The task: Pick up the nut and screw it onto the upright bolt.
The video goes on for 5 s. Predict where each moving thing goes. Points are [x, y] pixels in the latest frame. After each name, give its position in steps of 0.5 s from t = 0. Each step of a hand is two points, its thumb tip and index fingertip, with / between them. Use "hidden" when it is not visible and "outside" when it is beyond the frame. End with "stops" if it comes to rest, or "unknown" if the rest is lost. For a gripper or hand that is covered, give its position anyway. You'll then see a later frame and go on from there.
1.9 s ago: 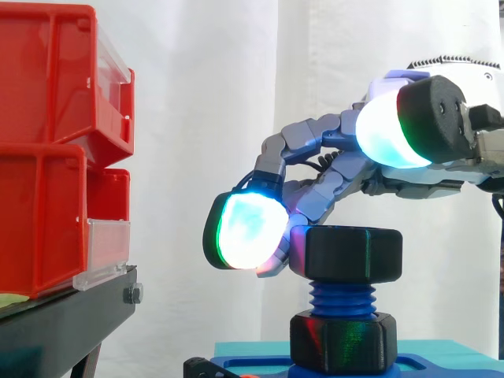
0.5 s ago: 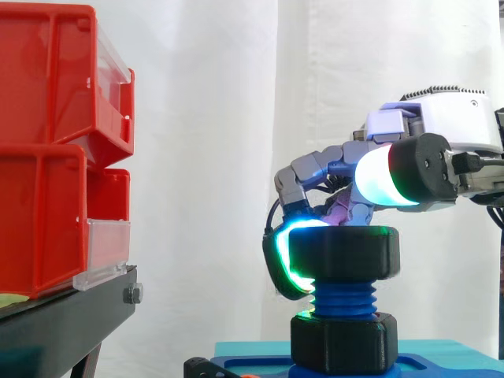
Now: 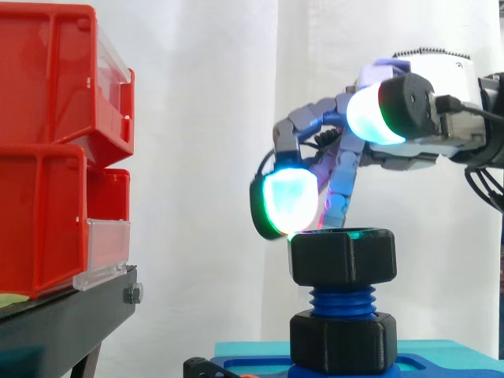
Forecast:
five-fingered robot hand: [351, 118]/[295, 228] [342, 133]/[254, 237] [361, 176]/[258, 292] [361, 182]/[269, 295] [361, 183]/[303, 295] [360, 163]/[326, 272] [355, 123]/[306, 233] [352, 106]/[261, 219] [351, 101]/[239, 220] [355, 109]/[222, 215] [365, 122]/[215, 226]

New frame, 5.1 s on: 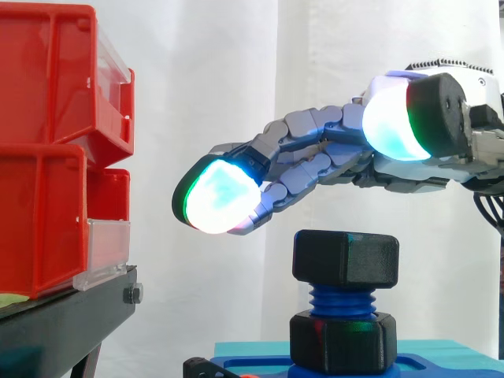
five-fingered robot hand: [367, 125]/[214, 229] [375, 154]/[226, 255] [377, 164]/[256, 275] [378, 168]/[282, 277] [378, 170]/[306, 274] [377, 172]/[331, 270] [366, 127]/[302, 228] [364, 114]/[252, 210] [370, 113]/[226, 219] [378, 141]/[235, 253] [380, 155]/[255, 265]

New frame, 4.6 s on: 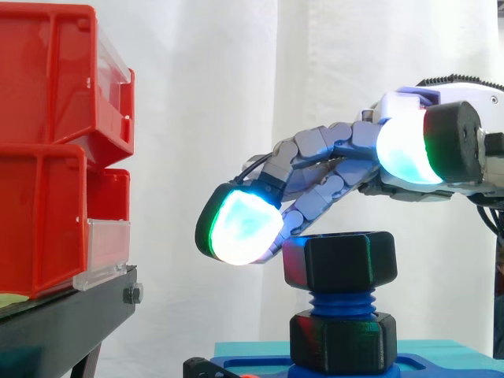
five-fingered robot hand: [380, 148]/[238, 261] [380, 156]/[260, 266] [379, 165]/[282, 271] [377, 168]/[299, 271] [375, 148]/[295, 252] [372, 128]/[291, 233] [371, 119]/[280, 222] [378, 149]/[247, 242] [383, 159]/[256, 259] [380, 167]/[280, 268] [377, 176]/[305, 276]

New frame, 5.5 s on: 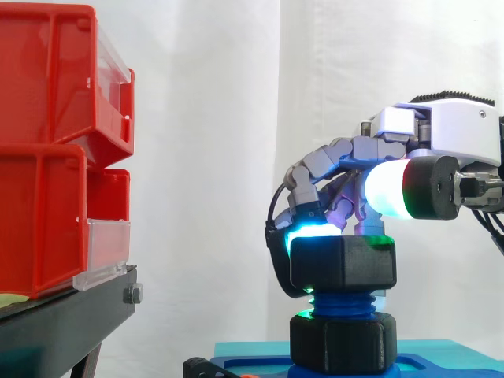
five-fingered robot hand: [369, 190]/[324, 286] [365, 183]/[331, 273] [352, 145]/[287, 231] [361, 161]/[254, 240] [369, 176]/[256, 253] [375, 195]/[275, 272] [373, 200]/[308, 280] [365, 185]/[324, 273] [363, 161]/[295, 238] [369, 140]/[246, 205] [386, 136]/[211, 192]

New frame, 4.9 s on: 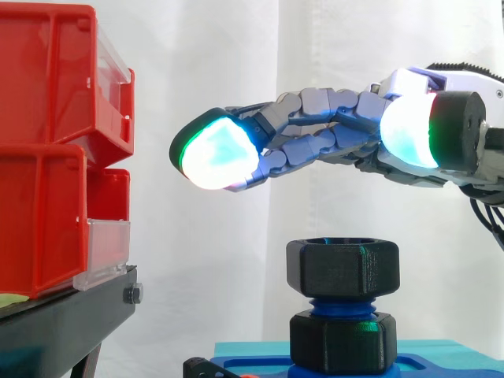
five-fingered robot hand: [384, 132]/[210, 185] [392, 154]/[216, 221] [401, 189]/[232, 262] [390, 197]/[261, 277] [384, 209]/[297, 286] [384, 191]/[294, 267] [370, 158]/[248, 234] [371, 186]/[245, 275] [376, 192]/[254, 287] [373, 196]/[277, 291] [368, 198]/[313, 297]

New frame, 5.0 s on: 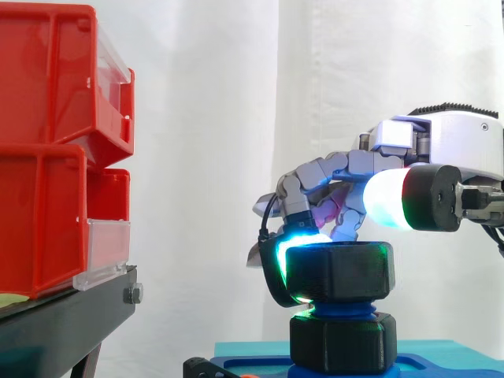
five-fingered robot hand: [368, 198]/[313, 297] [371, 191]/[327, 281] [364, 153]/[273, 248] [368, 166]/[242, 254] [375, 176]/[232, 258] [380, 183]/[248, 273] [379, 197]/[264, 283] [371, 202]/[287, 288] [365, 209]/[320, 303] [355, 145]/[292, 234] [346, 107]/[241, 198]

